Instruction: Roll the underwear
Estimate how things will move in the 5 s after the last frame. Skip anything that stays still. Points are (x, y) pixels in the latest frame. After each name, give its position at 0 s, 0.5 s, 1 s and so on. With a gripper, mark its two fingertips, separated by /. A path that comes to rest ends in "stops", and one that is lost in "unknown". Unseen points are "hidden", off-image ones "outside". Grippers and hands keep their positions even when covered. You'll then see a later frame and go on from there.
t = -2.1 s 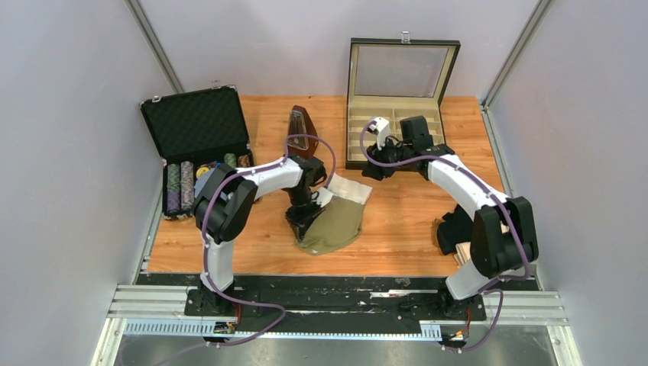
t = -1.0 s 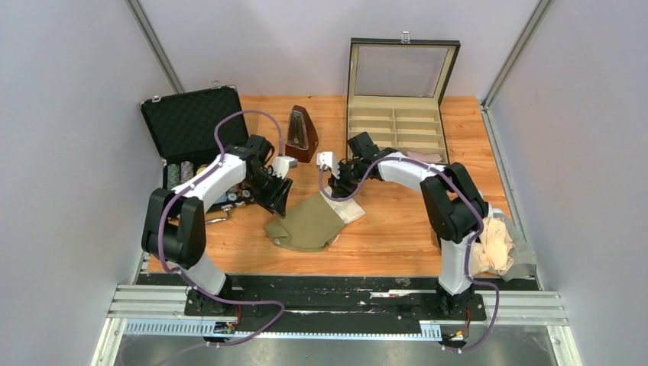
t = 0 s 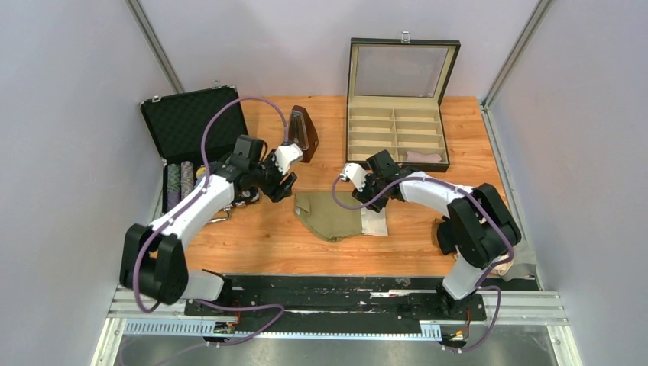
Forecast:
robot's left gripper: (282, 180)/(292, 194) (326, 222)/(324, 237) (334, 233)/(332, 246) (338, 238)/(335, 251) (338, 242)/(338, 242) (335, 244)/(335, 244) (333, 244)/(333, 244) (332, 243)/(332, 243) (328, 239)/(328, 239) (327, 238)/(327, 238) (330, 229)/(330, 229)
robot's right gripper: (368, 208)/(371, 201) (381, 205)/(384, 194) (381, 240)/(380, 228) (381, 242)/(380, 230) (385, 242)/(383, 229) (383, 240)/(381, 230) (385, 243)/(383, 234) (382, 242)/(381, 238) (385, 246)/(385, 245) (385, 246)/(385, 245) (386, 234)/(386, 233)

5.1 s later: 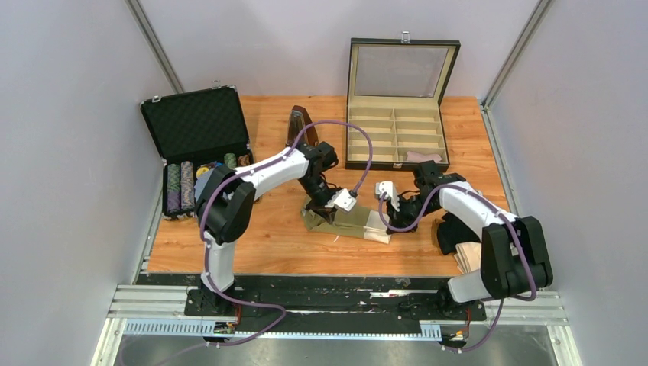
olive green underwear with cream waistband: (345, 220) (347, 215) (348, 212) stops
robot's left gripper: (331, 223)/(331, 223) (336, 208)/(336, 208) (336, 201)/(336, 201) (337, 198)/(337, 198) (335, 203)/(335, 203) (340, 199)/(340, 199) (343, 197)/(343, 197) (344, 190)/(342, 195) (338, 174)/(339, 187) (314, 210)/(323, 216) (315, 206)/(325, 212)
robot's right gripper: (387, 232)/(387, 231) (391, 218)/(391, 217) (389, 212)/(389, 212) (390, 210)/(390, 210) (388, 217)/(388, 217) (393, 219)/(393, 219) (394, 215)/(395, 215) (395, 213)/(398, 213) (396, 203)/(407, 192) (387, 216)/(391, 205) (388, 215)/(389, 212)

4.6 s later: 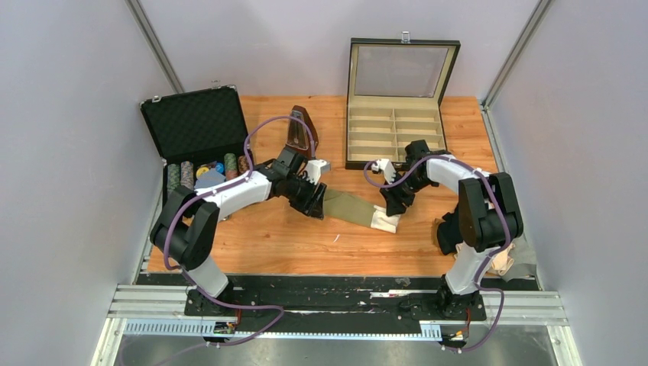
olive green underwear with cream waistband: (352, 209) (349, 209) (346, 209) (345, 209) (345, 209) (345, 209) (345, 209) (344, 211) (342, 213) stops
robot's left gripper: (314, 211)/(323, 217) (314, 208)/(323, 213) (316, 186)/(324, 193) (304, 181)/(314, 194) (326, 219)/(318, 236) (356, 246)/(345, 256) (364, 248)/(355, 255) (358, 246)/(354, 249) (349, 251)/(349, 251) (343, 249)/(343, 249) (345, 242)/(345, 242)
robot's right gripper: (388, 214)/(391, 206) (386, 220)/(387, 218) (373, 244)/(375, 241) (368, 246)/(371, 241) (376, 229)/(377, 228) (376, 228)/(377, 227) (377, 231)/(378, 229) (375, 231)/(377, 229) (376, 244)/(380, 222) (359, 258)/(356, 231) (353, 264)/(349, 239)

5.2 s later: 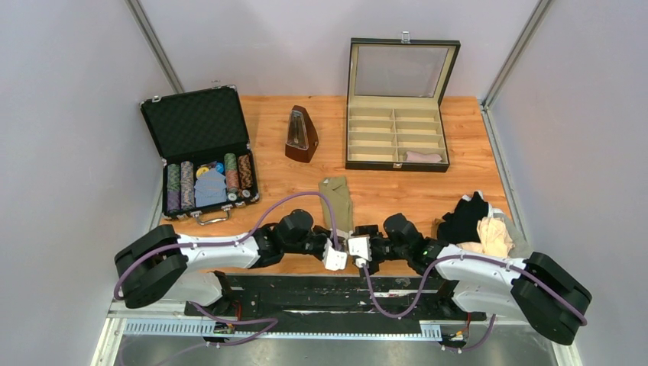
robot's left gripper: (344, 240)/(344, 240) (342, 237)/(342, 237) (341, 236)/(341, 236) (340, 236)/(340, 236) (338, 236)/(338, 236) (333, 241)/(333, 241) (328, 244)/(328, 244) (325, 242)/(325, 242) (323, 223)/(323, 223) (321, 220)/(321, 220) (319, 226)/(319, 226)
robot's right gripper: (352, 263)/(350, 237) (344, 254)/(345, 229) (342, 257)/(343, 233) (340, 247)/(342, 226) (343, 243)/(343, 233) (342, 244)/(342, 243) (341, 246)/(341, 245) (339, 240)/(339, 239) (339, 224)/(339, 223) stops

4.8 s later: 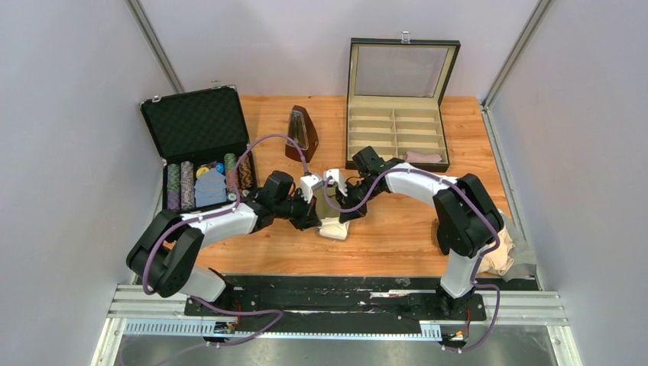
robot's left gripper: (321, 224)/(321, 224) (312, 227)/(312, 227) (313, 227)/(313, 227) (306, 221)/(315, 226) (313, 218)/(325, 224) (316, 222)/(326, 228) (311, 232)/(321, 237) (317, 231)/(322, 234) (322, 235)/(322, 235) (329, 230)/(329, 230) (332, 230)/(332, 230)
robot's right gripper: (340, 222)/(340, 221) (333, 224)/(333, 223) (335, 225)/(336, 224) (332, 226)/(332, 225) (330, 228)/(330, 227) (331, 229)/(331, 228) (330, 229)/(330, 228) (330, 229)/(330, 229) (332, 228)/(332, 227) (335, 218)/(339, 208) (352, 240)/(355, 210)

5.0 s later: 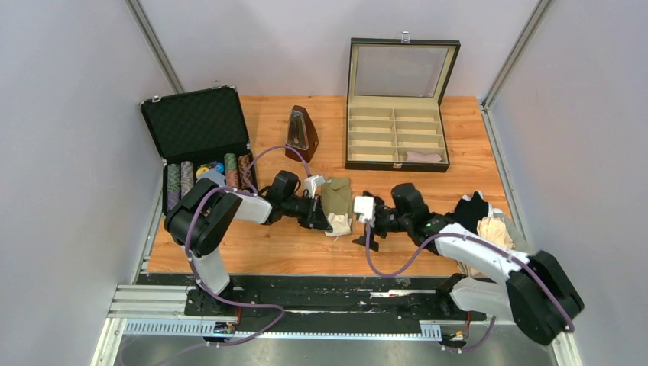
olive green underwear with cream waistband: (337, 206) (338, 206) (340, 205) (342, 202) (346, 202) (349, 205) (352, 206) (355, 207) (360, 210) (360, 216) (357, 222)
robot's left gripper: (332, 230)/(332, 230) (333, 229)/(333, 229) (333, 229)/(333, 229) (323, 217)/(331, 219) (318, 223)/(316, 243) (341, 235)/(335, 250) (342, 227)/(339, 235) (346, 224)/(346, 224) (347, 225)/(347, 225) (346, 237)/(346, 237) (351, 239)/(351, 239)
robot's right gripper: (352, 241)/(355, 211) (344, 240)/(341, 223) (344, 239)/(341, 229) (342, 229)/(341, 227) (349, 231)/(348, 228) (349, 235)/(349, 232) (349, 232)/(349, 230) (351, 234)/(350, 222) (365, 245)/(366, 213) (359, 245)/(359, 218) (360, 254)/(359, 229)

